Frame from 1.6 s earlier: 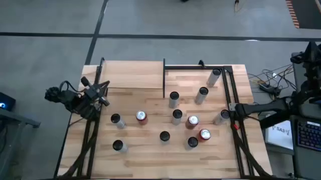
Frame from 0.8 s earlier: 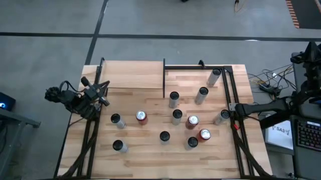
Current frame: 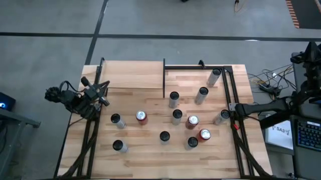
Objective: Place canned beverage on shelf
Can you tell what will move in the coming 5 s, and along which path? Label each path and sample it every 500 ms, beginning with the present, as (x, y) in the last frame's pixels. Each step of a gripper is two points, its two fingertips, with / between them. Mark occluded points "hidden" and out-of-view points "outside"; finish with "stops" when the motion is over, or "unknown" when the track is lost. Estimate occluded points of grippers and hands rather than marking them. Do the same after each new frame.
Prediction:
robot's left gripper: (110, 81)/(110, 81) (110, 81)/(110, 81) (110, 81)/(110, 81) (110, 81)/(110, 81) (110, 81)/(110, 81) (110, 81)/(110, 81) (107, 79)/(107, 79) (106, 79)/(106, 79) (116, 86)/(116, 86) (122, 90)/(122, 90) (120, 85)/(120, 85)
robot's right gripper: (301, 37)/(301, 37) (282, 50)/(282, 50) (231, 69)/(231, 69) (204, 89)/(204, 89) (205, 86)/(205, 86) (208, 82)/(208, 82) (214, 74)/(214, 74) (197, 74)/(197, 74) (194, 78)/(194, 78) (202, 82)/(202, 82) (201, 88)/(202, 87)

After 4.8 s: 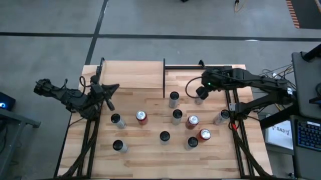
robot's right gripper: (203, 84)/(203, 84) (199, 92)/(204, 88) (199, 93)/(208, 87) (197, 84)/(204, 79) (207, 87)/(207, 87) (207, 88)/(207, 88) (206, 91)/(206, 91) (204, 94)/(204, 94) (200, 89)/(200, 89) (198, 92)/(198, 92) (201, 87)/(201, 87)

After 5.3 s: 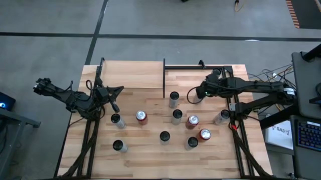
robot's right gripper: (207, 87)/(207, 87) (205, 94)/(205, 94) (200, 94)/(200, 94) (193, 91)/(193, 91) (193, 90)/(193, 90) (195, 87)/(195, 87) (192, 87)/(192, 87) (192, 89)/(195, 86) (189, 93)/(198, 87) (190, 96)/(199, 91) (191, 96)/(198, 92)

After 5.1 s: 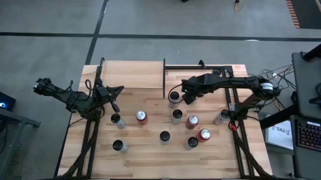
silver can with black top: (193, 96) (185, 72) (165, 70) (159, 72) (158, 74) (157, 75) (156, 75) (155, 74) stops
robot's left gripper: (124, 87)/(124, 87) (124, 86)/(124, 86) (124, 86)/(124, 86) (124, 86)/(124, 86) (124, 86)/(124, 86) (127, 89)/(127, 89) (141, 85)/(141, 85) (148, 79)/(148, 79) (146, 76)/(146, 76) (148, 76)/(148, 76) (139, 73)/(139, 73)
robot's right gripper: (192, 95)/(199, 91) (189, 73)/(196, 68) (165, 73)/(170, 66) (162, 76)/(166, 68) (160, 76)/(164, 69) (159, 78)/(163, 70) (159, 77)/(163, 70) (157, 76)/(161, 69) stops

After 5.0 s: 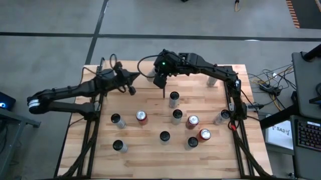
robot's left gripper: (139, 73)/(139, 73) (136, 77)/(136, 77) (137, 79)/(137, 79) (138, 81)/(138, 81) (139, 81)/(139, 81) (140, 81)/(140, 81) (147, 74)/(147, 74) stops

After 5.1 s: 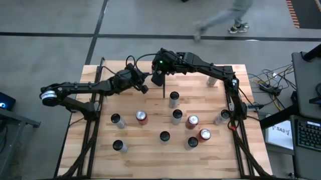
robot's left gripper: (149, 73)/(149, 73) (148, 73)/(148, 73) (147, 72)/(147, 72) (147, 72)/(147, 72) (146, 72)/(146, 72) (143, 81)/(143, 81) (135, 86)/(135, 86) stops
robot's right gripper: (155, 74)/(160, 66) (154, 74)/(160, 65) (155, 74)/(160, 65) (154, 74)/(160, 65) (154, 72)/(161, 62) (158, 67)/(164, 58) (163, 70)/(164, 67) (167, 72)/(167, 72) (163, 73)/(163, 73) (160, 74)/(160, 74) (157, 76)/(157, 76)

